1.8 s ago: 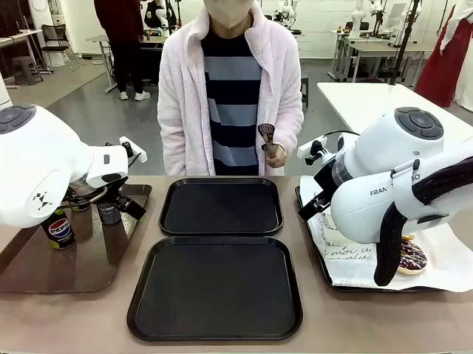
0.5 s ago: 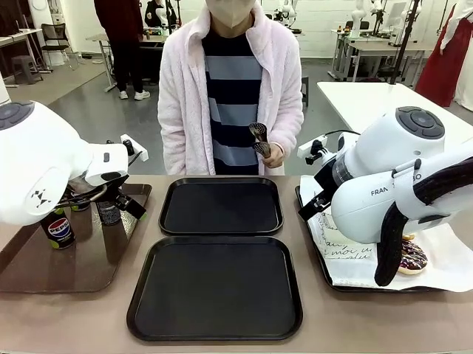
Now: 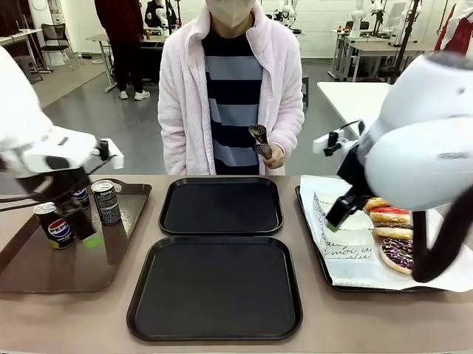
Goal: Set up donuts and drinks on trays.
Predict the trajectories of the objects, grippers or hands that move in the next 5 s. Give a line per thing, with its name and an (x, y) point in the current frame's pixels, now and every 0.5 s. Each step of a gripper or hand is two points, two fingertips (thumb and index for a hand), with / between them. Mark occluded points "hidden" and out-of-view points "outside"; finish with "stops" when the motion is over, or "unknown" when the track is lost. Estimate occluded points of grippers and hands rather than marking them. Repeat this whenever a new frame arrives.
yellow-iced donut: (381, 202) (381, 202) (381, 202) (381, 202) (381, 202) (381, 202) (380, 201) (380, 193) (376, 162) (353, 146) (308, 144)
white printed paper box: (336, 205) (336, 205) (336, 205) (336, 205) (336, 205) (336, 205) (336, 205) (336, 205) (336, 205) (316, 194) (273, 176)
metal tongs: (263, 144) (262, 145) (262, 145) (262, 146) (265, 148) (336, 153) (376, 165) (397, 171) (378, 153) (353, 144) (321, 145)
hand on the left: outside outside outside outside outside outside outside (197, 168)/(192, 173) (260, 167)/(262, 176) (297, 177)/(304, 189) (258, 164)/(262, 177)
hand on the right: (269, 150)/(264, 161) (269, 151)/(263, 161) (268, 151)/(263, 161) (268, 152)/(263, 161) (272, 151)/(267, 162) (337, 147)/(349, 159) (374, 156)/(391, 164) (394, 163)/(411, 167) (373, 150)/(388, 155) (349, 145)/(356, 153) (327, 146)/(326, 156)
robot's left gripper: (88, 247)/(74, 222) (68, 254)/(56, 227) (58, 218)/(55, 220) outside/(12, 196) outside outside outside outside outside (26, 176)/outside (49, 197)/(14, 199)
robot's right gripper: (360, 209)/(334, 229) (389, 208)/(362, 232) (417, 211)/(397, 204) outside outside outside outside stops

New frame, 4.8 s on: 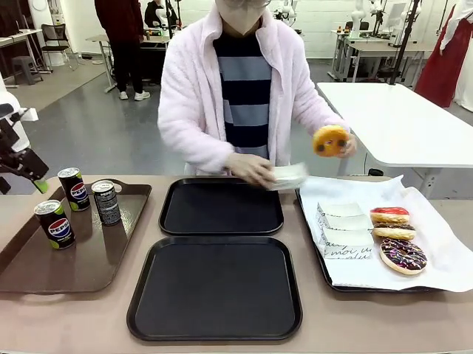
black Pepsi can: (55, 224) (55, 224) (55, 224) (55, 224) (54, 225) (51, 222) (41, 199) (39, 195) (46, 196) (90, 207) (152, 245)
yellow-iced donut: (330, 141) (275, 149) (220, 156) (216, 167) (232, 227) (253, 288) stops
white printed paper box: (287, 177) (253, 176) (219, 174) (217, 178) (233, 241) (255, 298) stops
metal tongs: (338, 143) (297, 147) (256, 150) (259, 145) (270, 154) (275, 157) (266, 158) (254, 160) (261, 159) (288, 154) (304, 153)
hand on the left: (272, 166)/(276, 180) (237, 161)/(241, 174) (202, 156)/(206, 167) (200, 161)/(201, 173) (215, 217)/(214, 237) (230, 254)/(229, 272) (195, 173)/(191, 178) (183, 163)/(179, 166) (196, 165)/(193, 168) (257, 178)/(258, 184) (319, 201)/(320, 217)
hand on the right: (342, 146)/(342, 156) (304, 146)/(303, 156) (267, 146)/(263, 156) (265, 145)/(261, 160) (269, 149)/(270, 161) (267, 151)/(278, 160) (264, 152)/(270, 165) (255, 154)/(261, 169) (261, 153)/(268, 168) (281, 150)/(292, 163) (294, 151)/(305, 161)
robot's left gripper: (43, 190)/(8, 191) (56, 206)/(22, 206) (65, 212)/(31, 212) (71, 218)/(38, 217) (68, 220)/(45, 219) (64, 220)/(42, 220) (54, 191)/(29, 190) (53, 189)/(27, 189) (55, 190)/(29, 189) (107, 201)/(81, 195) (170, 247)/(148, 237)

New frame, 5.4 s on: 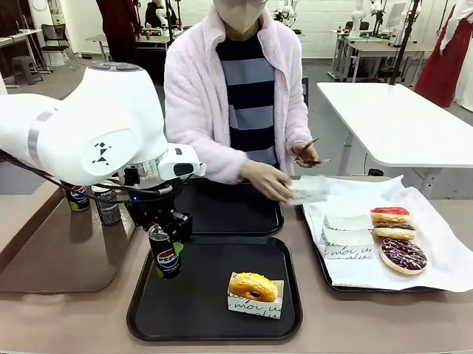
red-iced donut: (389, 216) (389, 216) (389, 216) (385, 209) (354, 177) (261, 147) (229, 161) (237, 177) (262, 229) (254, 246) (253, 250)
white printed paper box: (307, 190) (234, 173) (222, 165) (221, 163) (225, 166) (230, 169) (229, 172) (236, 189) (261, 243) (256, 256) (255, 259)
metal tongs: (309, 153) (350, 161) (402, 176) (400, 185) (367, 163) (288, 143) (269, 148) (277, 143) (286, 149) (282, 149) (273, 152)
hand on the left: (292, 183)/(296, 196) (219, 161)/(218, 170) (207, 152)/(208, 165) (207, 150)/(207, 163) (210, 152)/(210, 167) (214, 154)/(215, 169) (213, 156)/(213, 170) (219, 172)/(220, 187) (240, 225)/(242, 242) (223, 202)/(222, 215) (198, 167)/(197, 174)
hand on the right: (299, 151)/(312, 162) (344, 157)/(361, 170) (393, 169)/(415, 179) (397, 176)/(416, 184) (370, 157)/(383, 162) (302, 138)/(302, 149) (276, 146)/(273, 155) (281, 147)/(276, 160) (285, 149)/(279, 161) (280, 148)/(273, 160) (267, 151)/(265, 162)
robot's left gripper: (178, 250)/(158, 242) (183, 254)/(154, 240) (183, 254)/(153, 239) (182, 251)/(152, 235) (166, 221)/(130, 203) (165, 224)/(130, 205) (93, 180)/(51, 173) (77, 172)/(34, 169) (82, 174)/(40, 171) (110, 179)/(73, 181) (118, 187)/(83, 190)

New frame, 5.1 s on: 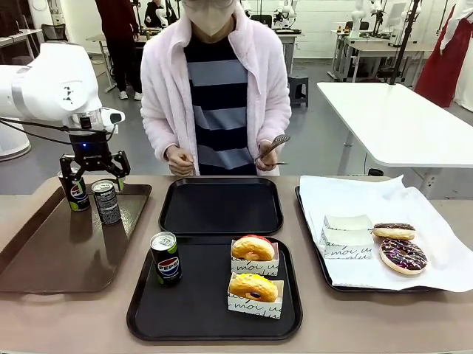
black Pepsi can: (106, 202) (106, 202) (106, 202) (106, 202) (95, 186) (84, 171) (80, 167) (130, 171) (124, 179) (89, 186) (84, 190)
chocolate-iced donut: (394, 232) (394, 232) (394, 232) (394, 232) (393, 229) (391, 227) (389, 183) (358, 157) (344, 151) (311, 147) (250, 146)
white printed paper box: (347, 228) (347, 228) (347, 228) (347, 228) (346, 228) (346, 228) (345, 228) (345, 228) (326, 212) (269, 186) (214, 170)
metal tongs: (271, 153) (271, 156) (327, 169) (384, 181) (390, 190) (397, 199) (380, 173) (346, 157) (334, 152) (311, 149) (272, 145)
hand on the left: (192, 159)/(191, 165) (187, 159)/(186, 164) (198, 158)/(197, 164) (208, 157)/(208, 163) (207, 156)/(206, 163) (205, 155)/(203, 162) (202, 156)/(202, 162) (267, 187)/(276, 189) (296, 195)/(303, 202) (252, 172)/(253, 187) (201, 153)/(201, 167)
hand on the right: (264, 151)/(263, 163) (262, 152)/(266, 164) (317, 164)/(327, 172) (373, 177)/(387, 181) (380, 183)/(395, 185) (387, 189)/(403, 190) (371, 169)/(384, 171) (338, 153)/(351, 153) (326, 148)/(336, 150) (311, 145)/(316, 152) (284, 141)/(282, 152)
robot's left gripper: (120, 190)/(85, 192) (121, 196)/(86, 198) (117, 204)/(92, 204) (113, 204)/(99, 204) (109, 195)/(88, 194) (90, 165)/(64, 164) (91, 168)/(66, 166) (146, 170)/(123, 167) (156, 182)/(136, 178) (88, 191)/(69, 186) (89, 192)/(70, 187)

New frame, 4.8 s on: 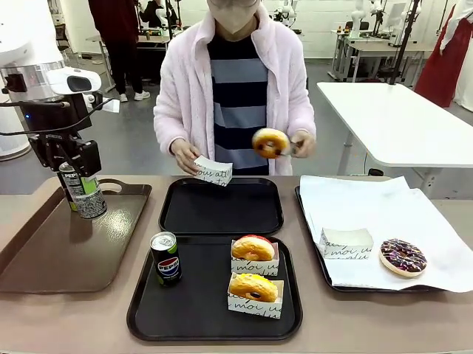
black Pepsi can: (84, 190) (84, 190) (130, 188) (135, 190) (109, 195) (101, 196) (113, 192) (135, 183) (120, 187) (65, 199) (70, 200)
chocolate-iced donut: (271, 143) (220, 150) (224, 166) (246, 199) (253, 208) stops
chocolate donut with colorful sprinkles: (403, 257) (403, 257) (403, 257) (403, 257) (403, 257) (403, 257) (403, 257) (403, 257) (403, 257) (403, 257) (395, 251)
white printed paper box: (213, 171) (216, 167) (224, 178) (246, 206) (252, 215) stops
white printed paper box: (347, 244) (347, 244) (347, 244) (347, 244) (347, 244) (347, 244) (347, 244) (347, 244) (346, 243) (319, 221) (230, 149)
metal tongs: (285, 146) (252, 145) (263, 141) (280, 138) (277, 140) (266, 142) (266, 143) (281, 141) (304, 143) (329, 160) (369, 192)
hand on the left: (200, 155)/(200, 169) (202, 150)/(202, 164) (208, 163)/(209, 177) (228, 194)/(231, 209) (212, 170)/(213, 179) (196, 149)/(196, 155) (205, 147)/(206, 154) (239, 152)/(239, 161) (318, 214)/(325, 221) (309, 210)/(308, 219) (217, 148)/(220, 156)
hand on the right: (295, 142)/(294, 153) (268, 140)/(264, 149) (272, 143)/(269, 153) (283, 142)/(279, 153) (279, 143)/(275, 156) (269, 145)/(265, 158) (268, 146)/(265, 158) (280, 145)/(279, 156) (295, 143)/(300, 153) (316, 152)/(330, 159) (356, 180)/(370, 182)
robot's left gripper: (89, 192)/(70, 187) (90, 193)/(71, 188) (138, 191)/(120, 186) (149, 195)/(132, 190) (100, 198)/(87, 190) (103, 200)/(90, 192) (113, 197)/(98, 188) (138, 187)/(122, 179) (120, 191)/(106, 182) (65, 206)/(55, 192) (70, 207)/(60, 193)

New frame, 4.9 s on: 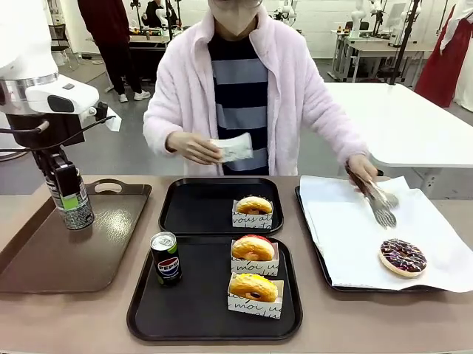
black Pepsi can: (70, 200) (71, 199) (77, 198) (103, 191) (129, 185) (131, 188) (119, 193) (143, 198) (173, 202) (182, 204) (183, 204)
chocolate donut with colorful sprinkles: (403, 257) (365, 225) (325, 195) (278, 171) (230, 148) (242, 171) (252, 185) stops
white printed paper box: (231, 149) (222, 151) (216, 153) (218, 153) (220, 153) (241, 180) (251, 193) stops
metal tongs: (372, 193) (357, 190) (339, 181) (311, 153) (283, 126) (288, 127) (288, 131) (279, 128) (273, 125) (273, 126) (282, 127)
hand on the left: (219, 149)/(222, 156) (208, 145)/(212, 156) (200, 142)/(204, 155) (202, 143)/(207, 154) (204, 144)/(209, 154) (224, 169)/(229, 179) (213, 165)/(214, 172) outside outside outside outside
hand on the right: (358, 180)/(372, 182) (348, 180)/(361, 183) (335, 175)/(346, 180) (312, 157)/(315, 164) (288, 138)/(285, 147) (286, 135)/(284, 145) (283, 139)/(280, 149) (274, 140)/(270, 149) (267, 138)/(263, 148) (267, 139)/(263, 149) (276, 139)/(272, 150)
robot's left gripper: (70, 207)/(60, 193) (72, 206)/(59, 193) (74, 206)/(62, 193) (100, 194)/(86, 183) (131, 187)/(117, 177) (149, 196)/(136, 188) (103, 197)/(92, 185) (153, 205)/(141, 195) (179, 205)/(166, 197) (188, 209)/(174, 200) (192, 207)/(172, 194)

